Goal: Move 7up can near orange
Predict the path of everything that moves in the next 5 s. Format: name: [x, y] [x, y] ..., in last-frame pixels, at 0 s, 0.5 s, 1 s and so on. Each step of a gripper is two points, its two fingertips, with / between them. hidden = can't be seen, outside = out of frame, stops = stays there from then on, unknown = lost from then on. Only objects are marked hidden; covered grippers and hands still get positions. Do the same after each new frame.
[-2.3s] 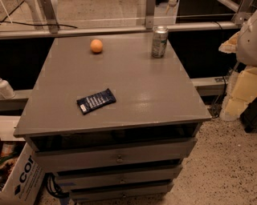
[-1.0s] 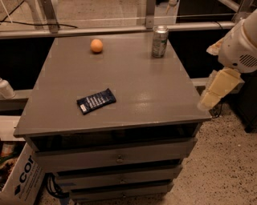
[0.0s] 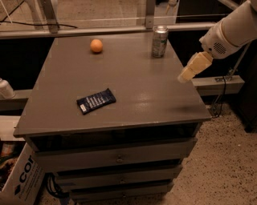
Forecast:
robot gripper with yellow fingers: [180, 80]/[200, 40] [177, 79]/[198, 42] [173, 78]/[196, 44] [170, 75]/[194, 45] [165, 69]/[192, 43] [161, 65]/[187, 43] [157, 60]/[182, 42] [152, 56]/[177, 40] [149, 55]/[174, 38] [145, 53]/[167, 38] [145, 50]/[163, 37]

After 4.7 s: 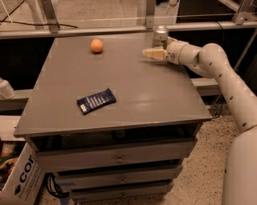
silver 7up can: [159, 42] [159, 40] [159, 38] [151, 35] [143, 31] [138, 29] [137, 29] [130, 30] [124, 31] [119, 31] [115, 33]
robot gripper with yellow fingers: [143, 53]/[165, 38] [146, 49]/[163, 37] [149, 45]/[161, 36] [141, 41]/[153, 33] [134, 38]/[146, 29] [129, 36]/[140, 27] [128, 36]/[139, 27] [122, 38]/[133, 28] [117, 39]/[127, 28] [112, 39]/[122, 29] [108, 41]/[117, 31]

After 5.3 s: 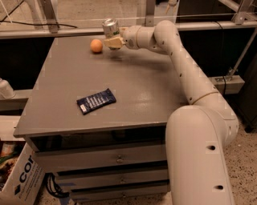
silver 7up can: [112, 34] [110, 35] [107, 34] [106, 36] [106, 39] [107, 40] [108, 40] stops
robot gripper with yellow fingers: [105, 42]/[114, 32] [102, 43]/[112, 32] [100, 43]/[110, 32] [99, 44]/[109, 34] [99, 47]/[108, 36] [100, 48]/[109, 37] [100, 48]/[110, 37] [100, 52]/[115, 35] [101, 57]/[120, 32] [105, 53]/[126, 28] [110, 50]/[131, 24]

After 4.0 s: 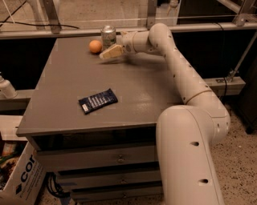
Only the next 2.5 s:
robot gripper with yellow fingers: [101, 57]/[120, 32] [105, 53]/[126, 28] [110, 50]/[131, 24] [114, 46]/[136, 20] [122, 46]/[142, 17] [128, 46]/[148, 15]

